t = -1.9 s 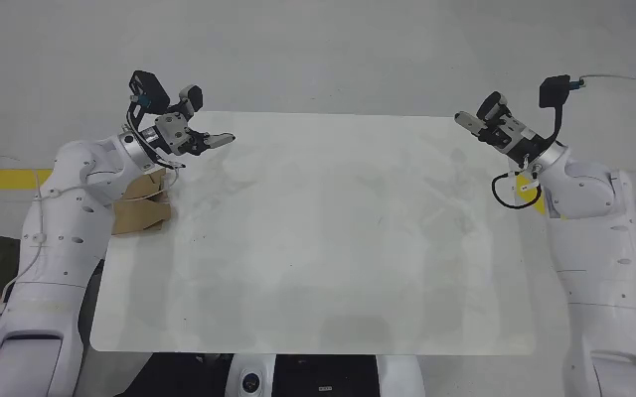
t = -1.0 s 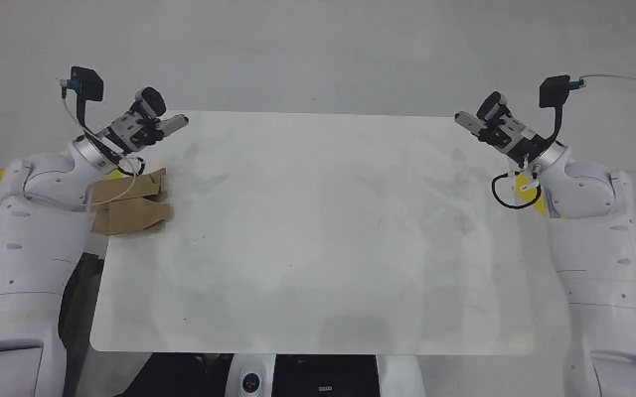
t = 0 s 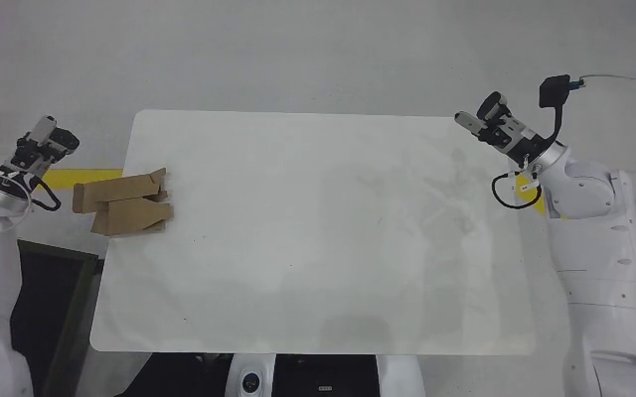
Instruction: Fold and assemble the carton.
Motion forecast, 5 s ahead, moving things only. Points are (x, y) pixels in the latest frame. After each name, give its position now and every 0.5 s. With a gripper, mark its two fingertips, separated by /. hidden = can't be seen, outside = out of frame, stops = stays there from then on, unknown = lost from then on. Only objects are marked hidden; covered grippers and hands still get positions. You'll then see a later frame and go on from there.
brown cardboard carton: (128, 201) (128, 201) (128, 201) (128, 201) (130, 201) (126, 191) (128, 159) (172, 138) (234, 154) (267, 181) (282, 199)
robot's left gripper: (69, 133)/(50, 119) (41, 161)/(11, 139) (44, 193)/(21, 165) (74, 207)/(66, 176) (90, 201)/(81, 178) (85, 177)/(85, 177) (72, 128)/(72, 128) (133, 93)/(132, 92) (218, 100)/(218, 100) (267, 130)/(267, 130) (287, 154)/(287, 155)
robot's right gripper: (457, 117)/(481, 98) (457, 117)/(481, 98) (457, 117)/(481, 98) (457, 117)/(480, 98) (457, 117)/(481, 98) (457, 117)/(481, 98) (457, 117)/(481, 98) (457, 117)/(480, 98) (457, 117)/(481, 98) (434, 138)/(449, 116) (371, 177)/(370, 153)

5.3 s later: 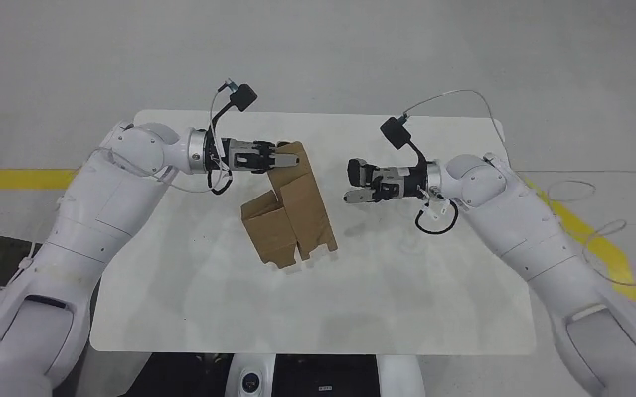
brown cardboard carton: (290, 208) (298, 206) (304, 215) (307, 217) (314, 198) (323, 171) (322, 170) (319, 165) (319, 163) (316, 163) (314, 200)
robot's left gripper: (300, 160)/(300, 160) (308, 159)/(308, 159) (317, 166)/(317, 167) (321, 172)/(321, 172) (296, 146)/(291, 160) (281, 162)/(278, 177) (282, 164)/(282, 180) (293, 179)/(289, 181) (299, 177)/(295, 170) (297, 172)/(297, 172) (293, 201)/(293, 201)
robot's right gripper: (348, 200)/(344, 172) (330, 220)/(320, 188) (317, 223)/(309, 195) (307, 208)/(306, 208) (319, 187)/(318, 186) (334, 156)/(334, 156) (333, 155)/(333, 155) (329, 149)/(329, 149) (327, 147)/(327, 147) (336, 142)/(333, 144) (370, 167)/(358, 174)

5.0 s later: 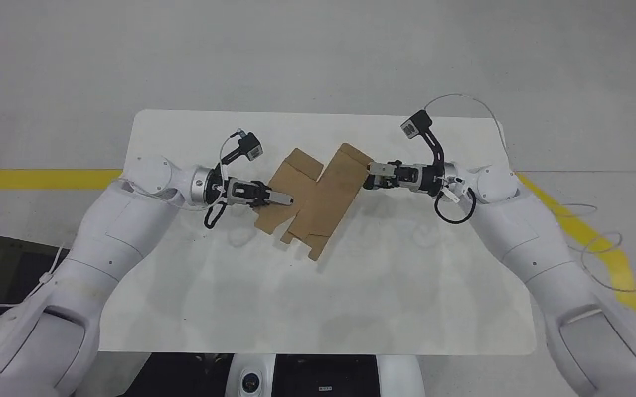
brown cardboard carton: (314, 200) (321, 217) (321, 214) (321, 211) (322, 192) (323, 169) (324, 163) (320, 168) stops
robot's left gripper: (293, 201)/(293, 201) (302, 217)/(302, 217) (299, 217)/(299, 217) (298, 216)/(298, 216) (284, 192)/(271, 177) (281, 178)/(262, 153) (273, 174)/(252, 149) (273, 162)/(251, 135) (278, 166)/(262, 139) (280, 163)/(275, 152) (280, 162)/(280, 161)
robot's right gripper: (370, 167)/(358, 174) (364, 185)/(355, 190) (348, 198)/(347, 199) (347, 196)/(346, 196) (354, 172)/(354, 172) (349, 156)/(348, 157) (351, 160)/(351, 160) (345, 163)/(345, 163) stops

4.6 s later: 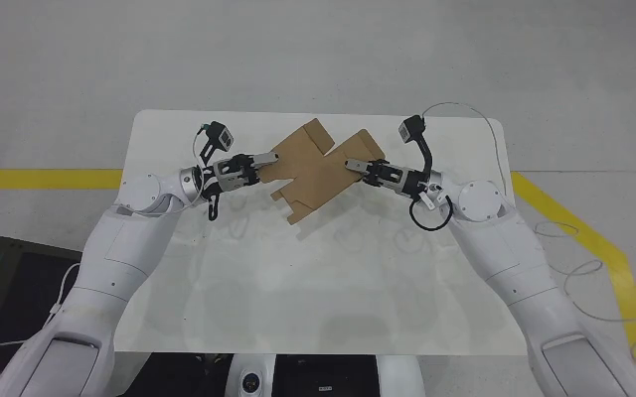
brown cardboard carton: (318, 169) (318, 169) (317, 169) (314, 168) (305, 195) (312, 207) (311, 208) (314, 209) (319, 207) (322, 204) (325, 201)
robot's left gripper: (280, 164)/(277, 155) (281, 162)/(281, 161) (284, 165)/(284, 164) (283, 162)/(283, 162) (291, 188)/(291, 188) (296, 202)/(296, 202) (295, 203)/(295, 203) (296, 204)/(296, 204) (296, 204)/(296, 204) (296, 205)/(296, 205) (290, 203)/(282, 203)
robot's right gripper: (345, 163)/(345, 163) (344, 164)/(344, 164) (344, 163)/(344, 163) (355, 156)/(356, 161) (373, 175)/(363, 169) (330, 199)/(326, 195) (329, 196)/(329, 193) (320, 197)/(319, 195) (312, 199)/(312, 198) (309, 199)/(309, 199) (313, 194)/(313, 194)

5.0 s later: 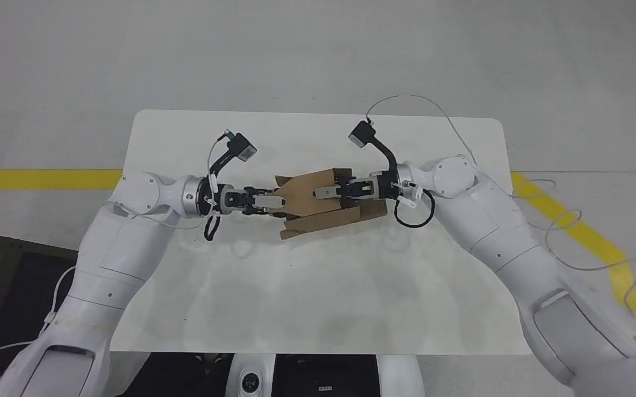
brown cardboard carton: (325, 201) (321, 203) (319, 203) (317, 203) (324, 198) (320, 211) (320, 204) (322, 192) (323, 181) (319, 173) (318, 171)
robot's left gripper: (290, 203)/(282, 203) (288, 202)/(267, 199) (297, 199)/(284, 200) (298, 200)/(290, 206) (288, 195)/(278, 197) (285, 192)/(279, 192) (287, 193)/(280, 195) (286, 193)/(279, 195) (290, 199)/(281, 203) stops
robot's right gripper: (313, 194)/(313, 194) (312, 193)/(312, 193) (300, 197)/(300, 197) (298, 198)/(298, 198) (313, 186)/(313, 186) (308, 205)/(308, 205) (298, 216)/(298, 216) (310, 193)/(310, 193) (316, 171)/(316, 171) (310, 165)/(310, 165) (304, 172)/(304, 172)

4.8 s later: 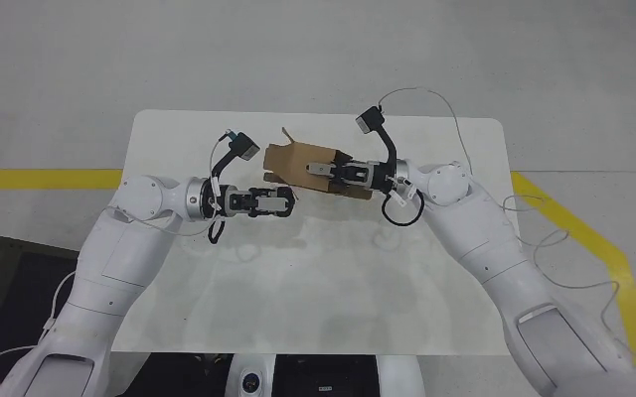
brown cardboard carton: (314, 170) (323, 173) (333, 176) (340, 182) (342, 184) (335, 189) (326, 194) (325, 191) (328, 180) (328, 178) (323, 190)
robot's left gripper: (293, 202)/(286, 205) (292, 200)/(284, 203) (273, 182)/(265, 182) (264, 174)/(273, 180) (274, 182)/(290, 195) (283, 185)/(297, 201) (284, 185)/(297, 201) (282, 183)/(295, 198) (285, 197)/(301, 215) (278, 183)/(292, 199) (280, 185)/(294, 201)
robot's right gripper: (307, 167)/(307, 167) (302, 174)/(302, 174) (327, 169)/(327, 169) (338, 179)/(338, 179) (340, 180)/(340, 180) (328, 189)/(328, 189) (319, 196)/(319, 196) (320, 189)/(320, 189) (327, 166)/(327, 166) (322, 177)/(322, 177) (315, 192)/(315, 192)

